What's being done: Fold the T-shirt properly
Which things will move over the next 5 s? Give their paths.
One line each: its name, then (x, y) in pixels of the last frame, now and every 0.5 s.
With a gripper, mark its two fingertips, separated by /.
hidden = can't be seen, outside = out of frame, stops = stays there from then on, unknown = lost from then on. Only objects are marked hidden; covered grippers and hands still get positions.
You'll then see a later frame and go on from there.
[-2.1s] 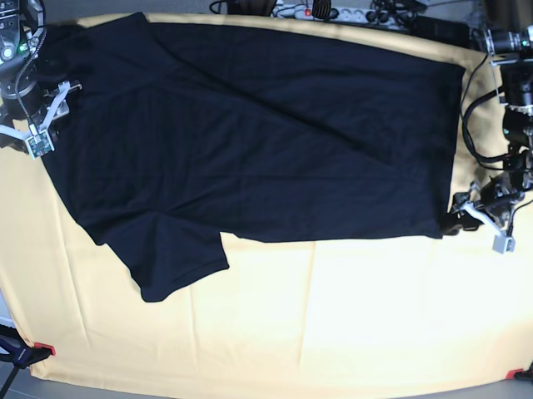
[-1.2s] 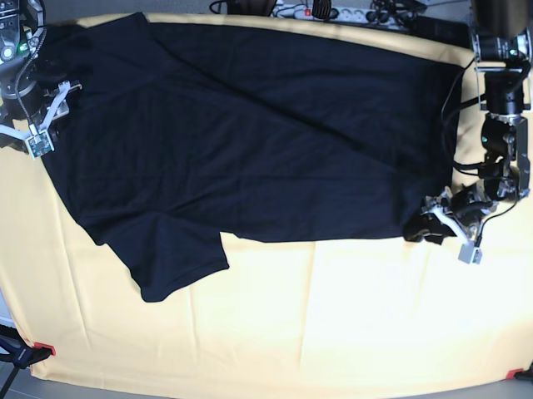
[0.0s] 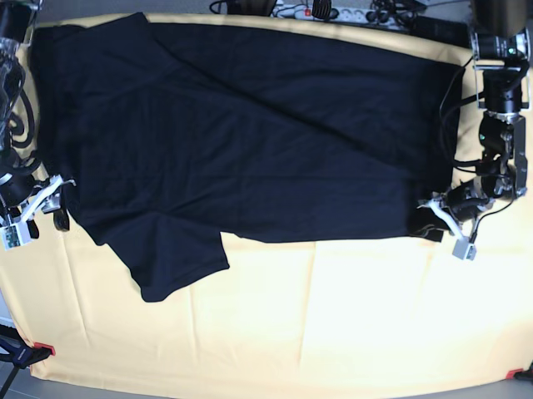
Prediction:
dark navy T-shirt: (244, 141) (244, 141) (244, 142) (243, 144) (240, 137) (236, 121) (230, 109) (226, 102) stops
robot's left gripper: (408, 233)/(407, 233) (408, 233)/(407, 233) (407, 233)/(407, 233) (403, 255)/(403, 255) (400, 222)/(399, 222) (425, 191)/(424, 190) (432, 158)/(431, 158) (434, 136)/(433, 136) (435, 113)/(432, 106) (438, 127)/(426, 104) (430, 129)/(417, 106)
robot's right gripper: (71, 232)/(44, 238) (108, 254)/(90, 251) (118, 244)/(111, 243) (113, 251)/(112, 251) (92, 210)/(90, 210) (86, 193)/(84, 194) (88, 168)/(87, 169) (82, 150)/(81, 151) (83, 145)/(79, 149) (103, 175)/(86, 189) (126, 202)/(107, 205)

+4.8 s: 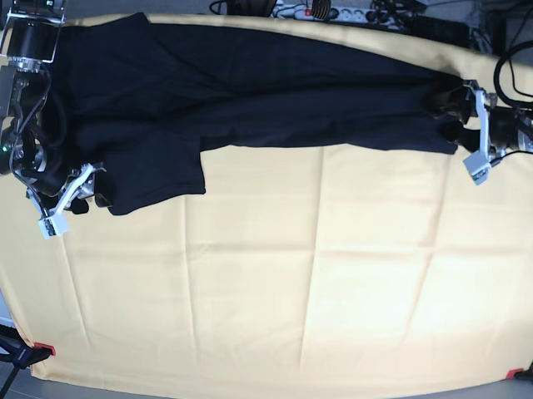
robot's left gripper: (432, 129)/(418, 106) (429, 132)/(415, 109) (428, 132)/(415, 110) (428, 133)/(414, 110) (429, 132)/(415, 110) (429, 135)/(415, 112) (443, 148)/(427, 126) (476, 160)/(456, 148) (458, 125)/(439, 122) (460, 126)/(439, 125) (436, 128)/(416, 127)
robot's right gripper: (114, 207)/(92, 213) (131, 202)/(115, 205) (139, 207)/(138, 208) (156, 113)/(155, 115) (149, 62)/(147, 64) (141, 59)/(126, 82) (132, 107)/(123, 117) (124, 104)/(123, 104) (124, 99)/(123, 100) stops

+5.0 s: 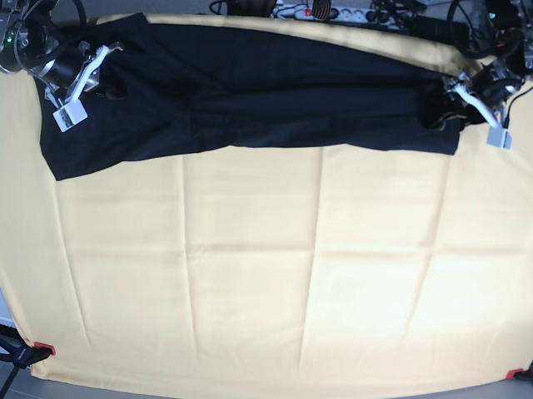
dark navy T-shirt: (227, 93) (227, 93) (236, 94) (278, 104) (281, 107) (253, 104) (237, 102) stops
robot's left gripper: (437, 127)/(416, 126) (423, 125)/(405, 120) (429, 129)/(428, 128) (485, 149)/(484, 148) (469, 145)/(467, 144) (385, 141)/(384, 140) (325, 142)/(315, 130) (328, 151)/(316, 133) (332, 139)/(332, 139) (327, 135)/(326, 135) (325, 136)/(325, 136)
robot's right gripper: (127, 97)/(126, 98) (127, 97)/(126, 98) (129, 102)/(128, 102) (132, 109)/(131, 110) (132, 110)/(131, 110) (132, 110)/(131, 110) (132, 110)/(131, 110) (132, 110)/(131, 110) (137, 124)/(132, 127) (115, 119)/(88, 123) (121, 117)/(99, 115)

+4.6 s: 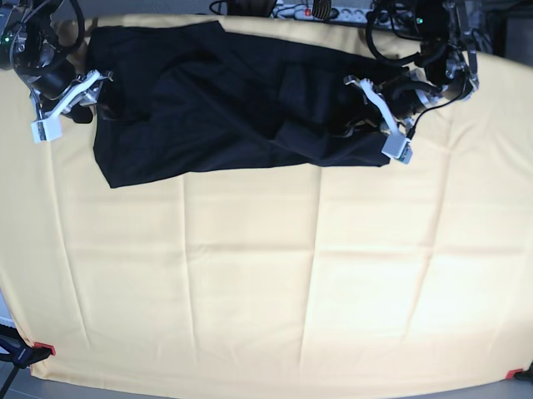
dark navy T-shirt: (237, 102) (239, 102) (242, 101) (237, 102) (223, 106) (180, 117) (184, 125) (214, 125) (231, 125) (241, 121) (241, 121)
robot's left gripper: (326, 137)/(325, 136) (325, 136)/(325, 136) (324, 137)/(323, 137) (323, 137)/(322, 137) (357, 165)/(343, 151) (408, 161)/(392, 149) (407, 159)/(391, 147) (407, 159)/(391, 147) (407, 159)/(391, 147) (400, 153)/(400, 152) (332, 117)/(332, 116)
robot's right gripper: (120, 119)/(95, 122) (117, 122)/(96, 119) (183, 111)/(163, 116) (176, 118)/(172, 119) (152, 127)/(148, 129) (68, 148)/(63, 149) (170, 157)/(165, 159) (239, 144)/(234, 147) (312, 115)/(283, 153) (265, 155)/(261, 159) (196, 188)/(195, 189)

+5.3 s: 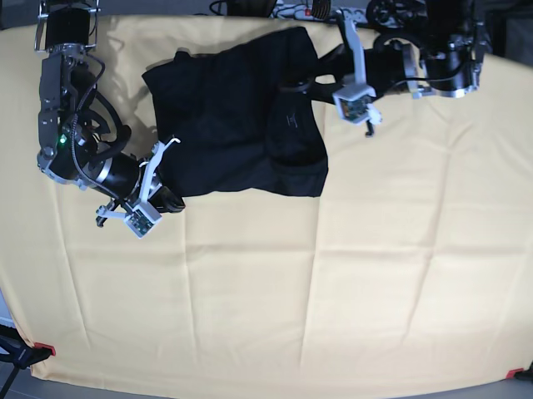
dark navy T-shirt: (241, 121) (241, 121) (242, 125) (244, 130) (246, 136) (247, 138) (246, 137) (247, 136) (246, 146) (242, 156) (240, 163)
robot's left gripper: (272, 83)/(272, 83) (252, 75)/(252, 75) (257, 83)/(257, 82) (264, 112)/(263, 112) (274, 108)/(274, 107) (297, 132)/(297, 131) (316, 151)/(316, 150) (304, 99)/(304, 98) (296, 140)/(296, 139) (288, 214)/(288, 214) (285, 199)/(285, 199)
robot's right gripper: (188, 206)/(187, 208) (194, 204)/(193, 205) (177, 195)/(176, 196) (179, 174)/(178, 175) (188, 149)/(187, 150) (186, 104)/(186, 105) (154, 128)/(153, 129) (184, 157)/(183, 158) (187, 123)/(186, 124) (207, 84)/(206, 85) (186, 116)/(185, 117)

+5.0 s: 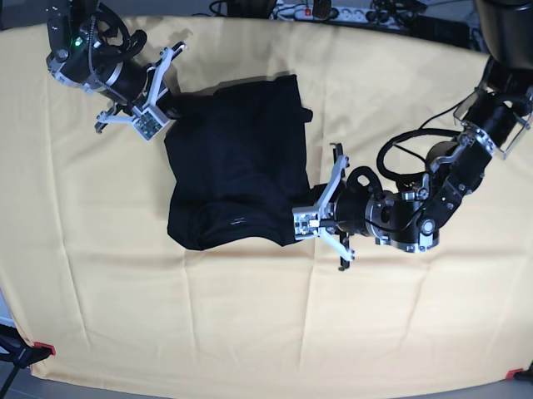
robot's left gripper: (285, 199)/(285, 199) (262, 125)/(262, 124) (280, 141)/(280, 141) (286, 172)/(286, 172) (285, 201)/(285, 201) (288, 188)/(288, 188) (289, 183)/(289, 183) (323, 228)/(323, 228) (332, 212)/(332, 212) (337, 131)/(337, 131) (359, 13)/(359, 13)
robot's right gripper: (186, 116)/(185, 117) (210, 123)/(209, 125) (202, 109)/(201, 110) (175, 118)/(174, 119) (184, 182)/(182, 183) (200, 206)/(199, 207) (215, 233)/(214, 233) (184, 244)/(183, 244) (172, 241)/(171, 242) (156, 126)/(154, 127) (132, 11)/(131, 12)

